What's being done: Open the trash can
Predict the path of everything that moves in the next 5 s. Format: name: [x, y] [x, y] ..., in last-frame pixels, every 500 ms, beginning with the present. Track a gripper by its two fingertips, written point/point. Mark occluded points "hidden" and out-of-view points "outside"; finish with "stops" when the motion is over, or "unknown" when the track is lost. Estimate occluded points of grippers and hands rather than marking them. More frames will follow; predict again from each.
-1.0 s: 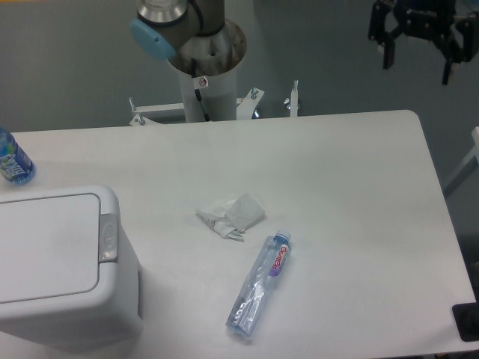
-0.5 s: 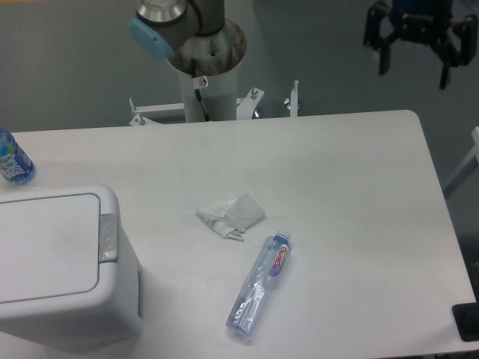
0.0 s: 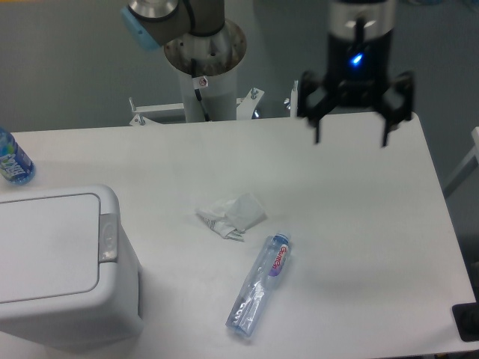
gripper: [380, 145]/[318, 144] [289, 190]/[230, 189] [215, 227]/[155, 221] [182, 251]/[122, 244] [176, 254]/[116, 247] [168, 254]/[109, 246] [167, 253]/[108, 246] [167, 254]/[108, 247] [166, 252]/[106, 245] [234, 241]/[170, 241] [335, 208]/[272, 216]

